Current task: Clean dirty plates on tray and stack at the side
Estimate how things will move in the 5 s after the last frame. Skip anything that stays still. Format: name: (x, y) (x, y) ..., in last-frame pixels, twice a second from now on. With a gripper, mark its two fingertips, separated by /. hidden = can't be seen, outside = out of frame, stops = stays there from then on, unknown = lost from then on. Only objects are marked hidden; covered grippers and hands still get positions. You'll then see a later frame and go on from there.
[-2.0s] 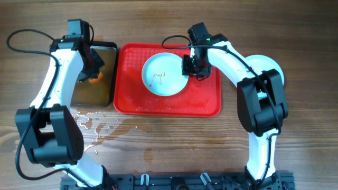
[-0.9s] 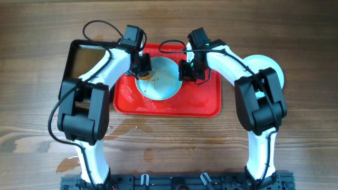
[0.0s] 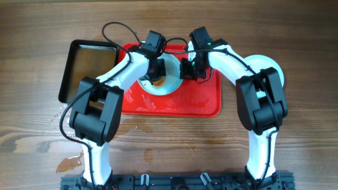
light blue plate: (160, 74) (157, 79) (160, 78) (158, 79) (157, 78) (157, 77) (166, 63) (163, 54) (173, 47) (183, 45) (193, 52)
orange and green sponge: (157, 81) (144, 87) (162, 83) (150, 82) (157, 84) (123, 56) (101, 64) stops
robot's left gripper: (156, 75)/(156, 75) (144, 84)/(144, 84) (166, 78)/(166, 78) (146, 73)/(147, 73) (160, 81)/(160, 81) (124, 53)/(124, 53) (100, 59)/(100, 59) stops
robot's right gripper: (181, 78)/(181, 78) (179, 79)/(179, 79) (181, 78)/(181, 78) (179, 78)/(179, 78) (179, 79)/(179, 79) (179, 78)/(179, 78) (190, 62)/(190, 62) (184, 55)/(184, 55) (193, 48)/(193, 48) (189, 49)/(189, 48) (187, 59)/(187, 59)

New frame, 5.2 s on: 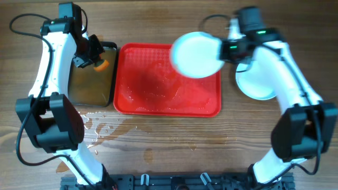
light blue plate: (198, 55) (242, 64) (259, 76) stops
orange and green sponge: (101, 64) (101, 64) (100, 64) (95, 68) (98, 83) (96, 78) stops
robot's left gripper: (99, 59)/(99, 59) (99, 59)/(99, 59) (99, 59)/(99, 59) (93, 63)/(93, 63) (92, 81)/(104, 75) (66, 52)/(93, 38) stops
robot's right gripper: (225, 56)/(226, 56) (275, 89)/(276, 89) (278, 85)/(282, 89) (251, 63)/(259, 67) (225, 58)/(237, 61) (232, 45)/(249, 49) (249, 67)/(281, 70) (244, 62)/(279, 53) (232, 96)/(263, 86) (228, 101)/(257, 93) (228, 102)/(256, 94)

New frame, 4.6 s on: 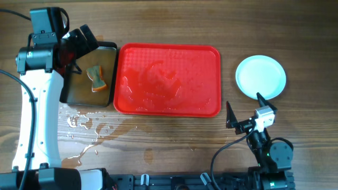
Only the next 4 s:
robot's left gripper: (66, 52)/(92, 38) (66, 52)/(92, 38) (64, 52)/(90, 38) (53, 66)/(82, 52) (72, 91)/(98, 83) (80, 98)/(108, 96) (84, 102)/(111, 99) stops

